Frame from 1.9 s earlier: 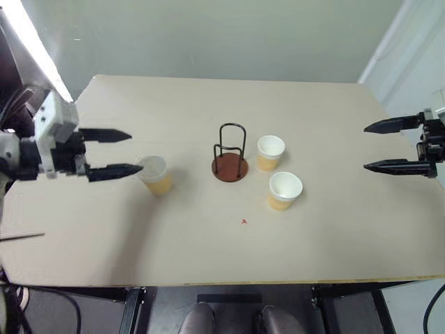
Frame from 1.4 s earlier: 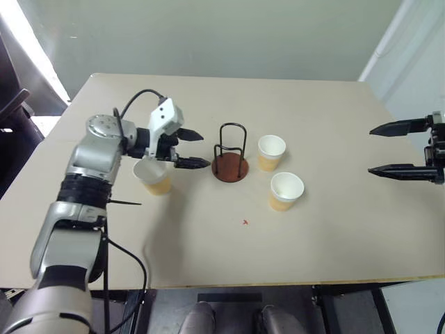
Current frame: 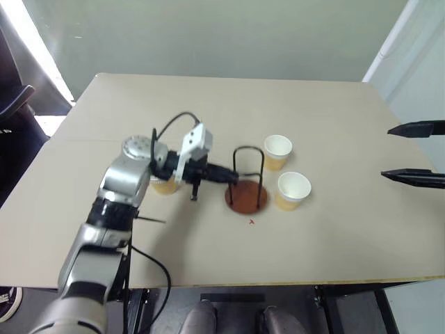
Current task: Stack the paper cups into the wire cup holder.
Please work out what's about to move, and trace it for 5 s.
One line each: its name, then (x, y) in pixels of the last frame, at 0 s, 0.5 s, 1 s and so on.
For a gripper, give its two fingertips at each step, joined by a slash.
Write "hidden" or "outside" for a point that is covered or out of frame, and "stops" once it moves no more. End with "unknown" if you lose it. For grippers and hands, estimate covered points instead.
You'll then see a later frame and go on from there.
wire cup holder with wooden base: (247, 184) (248, 205) (249, 210) (249, 214) (247, 214) (245, 214) (243, 214) (242, 214) stops
tan and white paper cup: (293, 191) (292, 191) (291, 191) (290, 191) (288, 190) (286, 190) (289, 180) (272, 166) (254, 175) (245, 198) (241, 207)
tan and white paper cup: (277, 152) (276, 153) (275, 153) (274, 153) (272, 153) (270, 153) (268, 152) (267, 152) stops
tan and white paper cup: (161, 175) (160, 175) (159, 175) (157, 175) (155, 176) (153, 176) (152, 177) (149, 177) (148, 177) stops
left gripper: (238, 175)/(238, 180) (234, 190)/(235, 204) (227, 188)/(230, 213) (213, 181)/(220, 215) (196, 170)/(205, 206) (179, 160)/(191, 198) (167, 152)/(181, 191) (168, 152)/(181, 190) (170, 155)/(182, 193) (166, 156)/(180, 194) (163, 155)/(177, 192)
right gripper: (387, 131)/(380, 173) (371, 139)/(368, 180) (355, 144)/(356, 185) (329, 158)/(332, 196) (312, 172)/(314, 200) (295, 186)/(296, 204) (292, 184)/(289, 195) (284, 169)/(277, 183) (267, 178)/(260, 193) (263, 153)/(265, 184) (267, 137)/(272, 171)

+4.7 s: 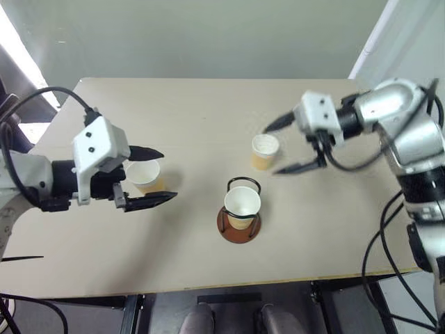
tan and white paper cup: (265, 152) (264, 151) (268, 152) (280, 120) (246, 173) (248, 183) (238, 201) (241, 202) (241, 202) (245, 202) (245, 202)
tan and white paper cup: (146, 178) (144, 178) (144, 178) (147, 177) (142, 178) (142, 178) (142, 178) (145, 177) (145, 177) (172, 138) (229, 167)
left gripper: (164, 156)/(178, 193) (162, 154)/(177, 191) (162, 159)/(177, 198) (159, 154)/(174, 193) (164, 154)/(179, 192) (162, 156)/(177, 193) (156, 156)/(171, 192) (127, 159)/(141, 191) (151, 171)/(154, 185) (169, 141)/(179, 149) (221, 168)/(229, 183)
right gripper: (263, 131)/(272, 173) (269, 141)/(273, 169) (270, 154)/(268, 171) (295, 120)/(282, 136) (268, 168)/(256, 189) (267, 179)/(258, 198) (260, 166)/(275, 201) (316, 92)/(326, 131) (332, 96)/(341, 141) (334, 123)/(347, 172) (327, 144)/(340, 197)

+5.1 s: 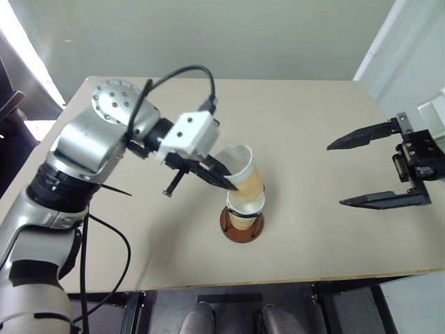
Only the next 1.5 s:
tan and white paper cup: (241, 173) (246, 181) (250, 198) (254, 199)
left gripper: (232, 174)/(238, 190) (242, 181)/(240, 198) (256, 176)/(230, 213) outside
right gripper: (326, 148)/(339, 202) (326, 146)/(337, 199) (336, 124)/(343, 177) (384, 30)/(378, 83)

